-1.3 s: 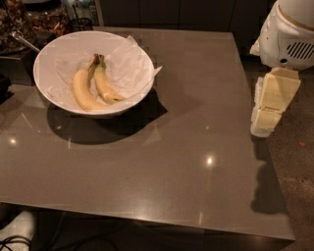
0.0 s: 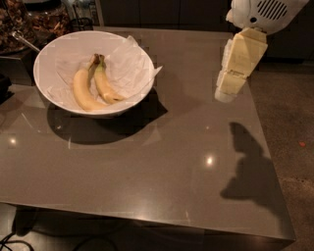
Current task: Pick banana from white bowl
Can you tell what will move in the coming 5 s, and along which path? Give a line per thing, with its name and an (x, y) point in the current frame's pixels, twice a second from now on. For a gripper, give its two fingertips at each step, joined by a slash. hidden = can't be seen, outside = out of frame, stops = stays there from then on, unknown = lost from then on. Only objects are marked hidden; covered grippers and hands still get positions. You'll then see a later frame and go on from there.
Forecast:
robot gripper: (223, 99)/(228, 19) (158, 84)/(177, 9) (92, 68)/(127, 0) (77, 63)/(132, 4) (86, 65)/(141, 16) (87, 73)/(140, 31) (82, 79)/(127, 39) (86, 80)/(123, 49) (90, 80)/(122, 57) (93, 82)/(122, 63) (94, 84)/(121, 66)

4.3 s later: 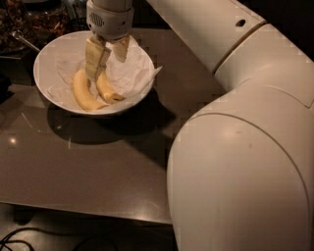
robot gripper: (93, 81)/(122, 61) (93, 83)/(121, 65) (96, 85)/(121, 70) (98, 89)/(122, 74) (99, 92)/(122, 79) (99, 95)/(121, 84) (100, 97)/(120, 88) (102, 99)/(118, 90) (104, 101)/(117, 93) (103, 99)/(115, 94) (108, 97)/(119, 90)

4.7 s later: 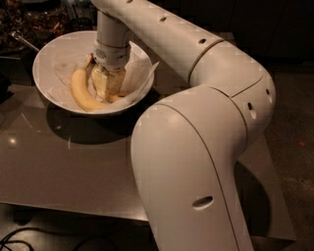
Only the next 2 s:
yellow banana with green stem: (104, 86) (112, 82) (114, 78) (115, 76) (119, 79)
robot gripper: (103, 99)/(114, 94) (111, 96)/(121, 88) (113, 93)/(124, 84) (114, 93)/(125, 83) (118, 97)/(129, 87)

